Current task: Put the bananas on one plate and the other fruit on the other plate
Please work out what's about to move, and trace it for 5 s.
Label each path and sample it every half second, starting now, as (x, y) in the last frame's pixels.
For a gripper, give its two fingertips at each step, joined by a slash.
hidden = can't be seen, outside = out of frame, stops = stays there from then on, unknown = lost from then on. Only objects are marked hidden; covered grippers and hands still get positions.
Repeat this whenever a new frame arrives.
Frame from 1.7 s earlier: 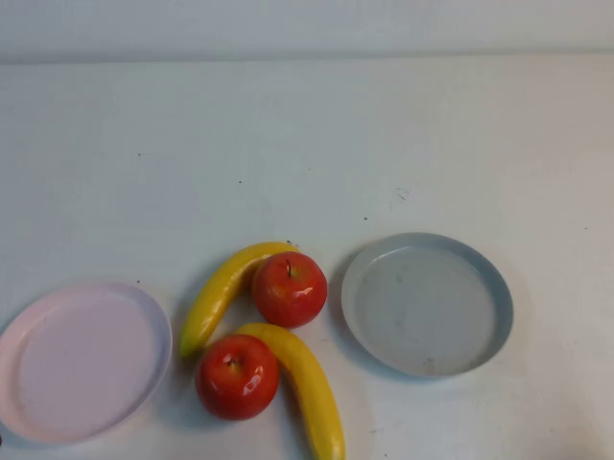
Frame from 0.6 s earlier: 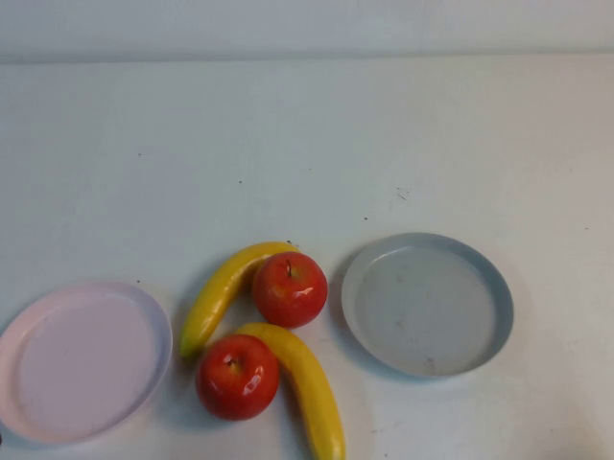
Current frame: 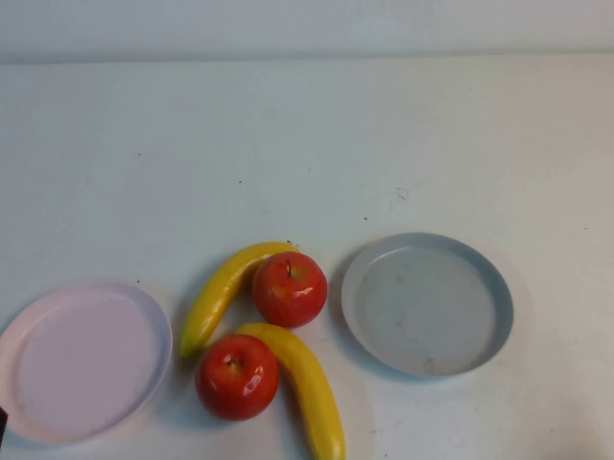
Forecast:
robot's left gripper: outside outside outside (48, 395)/(48, 395) (192, 359)/(192, 359) (243, 338)/(279, 372) (222, 329)/(268, 380) (222, 334)/(266, 385) (226, 331)/(270, 382) (226, 338)/(268, 388) (226, 338)/(269, 389)

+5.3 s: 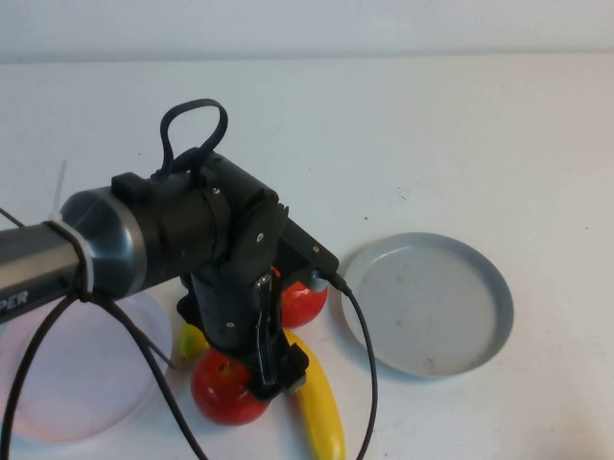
red apple: (231, 382) (237, 366) (114, 306) (109, 308) (103, 310) stops
red apple: (290, 289) (290, 289) (290, 289) (290, 289) (290, 289) (290, 289) (289, 288) (289, 287) (283, 279) (234, 264) (72, 380)
robot's left gripper: (224, 340)/(269, 390) (231, 339)/(273, 380) (98, 271)/(151, 299) (76, 282)/(128, 300) (60, 267)/(125, 283) (196, 225)/(253, 251) (281, 243)/(324, 287) (275, 253)/(314, 298) (279, 253)/(313, 292) (220, 214)/(267, 252) (9, 338)/(77, 361)

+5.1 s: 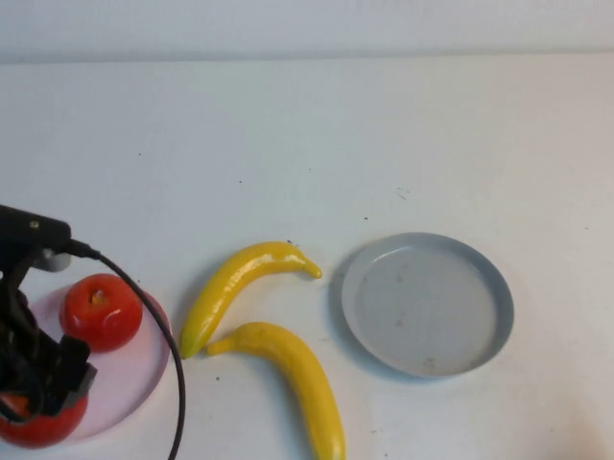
red apple: (39, 403) (52, 388) (58, 387) (60, 389) stops
robot's left gripper: outside/(65, 387) (27, 358)/(88, 376) (14, 353)/(84, 373) outside/(15, 348) outside outside outside outside stops

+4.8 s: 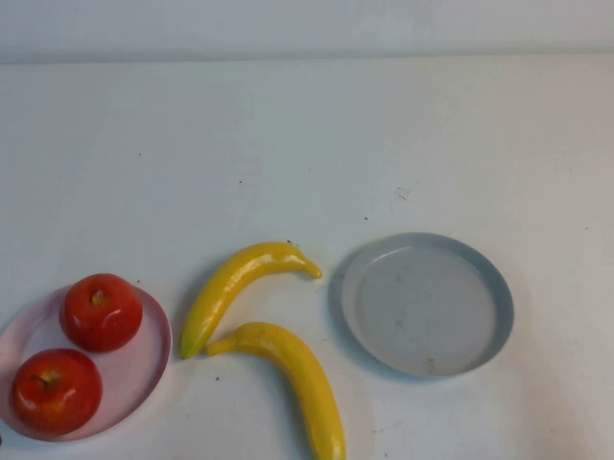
yellow banana: (300, 377) (300, 377) (300, 377) (300, 377) (300, 377) (308, 375) (336, 301) (406, 286) (453, 290) (455, 292) (457, 295)
robot's right gripper: outside outside (559, 303)/(559, 303) (358, 362)/(364, 355) (278, 362)/(301, 334) (285, 367)/(307, 341) (296, 299)/(321, 280) (433, 258)/(461, 251) (440, 277)/(468, 269) (441, 286)/(485, 274) (318, 233)/(338, 197)

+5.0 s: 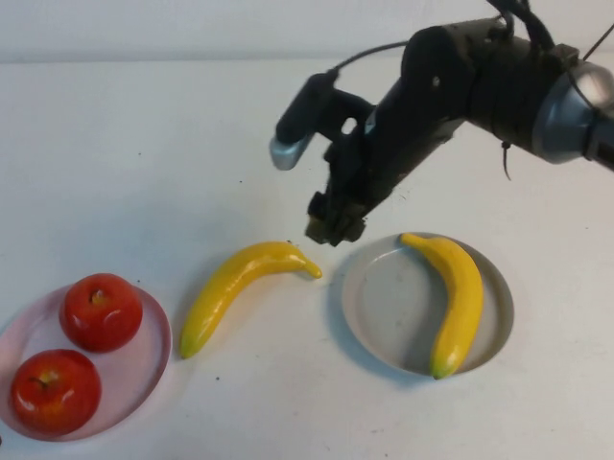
red apple: (101, 312) (101, 312) (101, 312) (98, 312) (87, 310) stops
yellow banana: (235, 283) (235, 283) (229, 276) (238, 271) (262, 225) (357, 252) (386, 235) (419, 291) (404, 285) (402, 293) (396, 304)
pink plate: (83, 362) (83, 362) (81, 362) (78, 361) (65, 358) stops
robot's right gripper: (318, 233)/(338, 197) (253, 275)/(249, 238) (249, 280)/(242, 244) (265, 283)/(263, 256) (289, 199)/(290, 169) (408, 262)/(404, 233) (408, 264)/(440, 257) (430, 326)/(464, 328) (419, 320)/(451, 323) (427, 338)/(467, 341) (414, 336)/(454, 339)

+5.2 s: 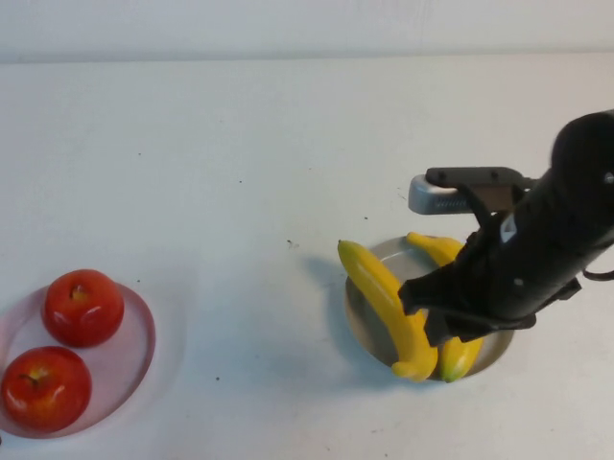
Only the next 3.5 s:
robot's right gripper: (433, 334)/(459, 332) (598, 359)/(599, 359) outside outside outside outside stops

